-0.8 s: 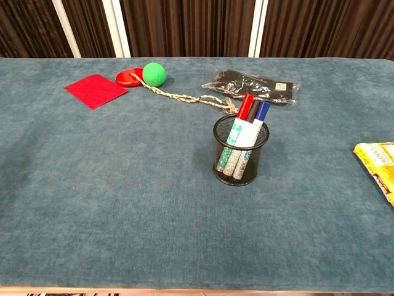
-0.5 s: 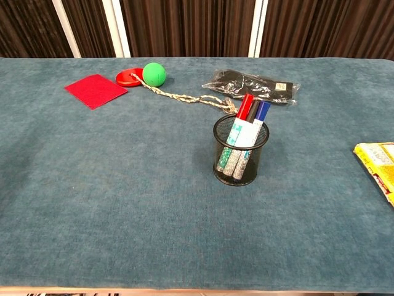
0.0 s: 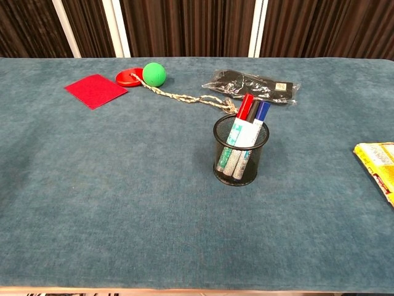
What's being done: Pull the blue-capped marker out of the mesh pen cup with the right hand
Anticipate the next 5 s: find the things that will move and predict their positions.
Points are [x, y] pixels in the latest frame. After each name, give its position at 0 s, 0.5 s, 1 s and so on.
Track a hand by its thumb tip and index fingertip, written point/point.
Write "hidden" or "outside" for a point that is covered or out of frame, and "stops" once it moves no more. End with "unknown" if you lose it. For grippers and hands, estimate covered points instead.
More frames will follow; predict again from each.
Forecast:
right robot hand: outside outside [384, 110]/[368, 67] [329, 112]/[317, 89] [284, 114]/[275, 108] [271, 117]/[265, 114] [262, 115]/[259, 111] [256, 114]/[254, 112] [256, 115]/[255, 114] [258, 117]/[257, 115] [259, 120]/[258, 117]

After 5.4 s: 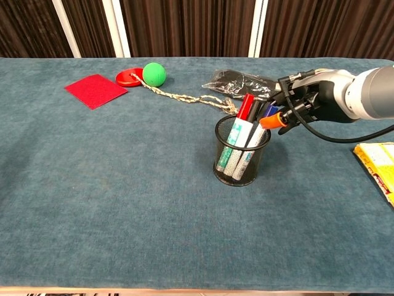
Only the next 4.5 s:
blue-capped marker: [254, 143] [256, 141] [268, 109] [296, 57] [348, 58] [320, 121] [306, 142] [279, 144] [267, 144] [267, 144]
right robot hand: [260, 123]/[259, 119] [261, 121]/[259, 117] [271, 85]/[269, 82] [299, 29]/[297, 26] [352, 30]/[347, 27] [320, 99]/[315, 97] [306, 122]/[300, 109] [311, 87]/[307, 54] outside outside

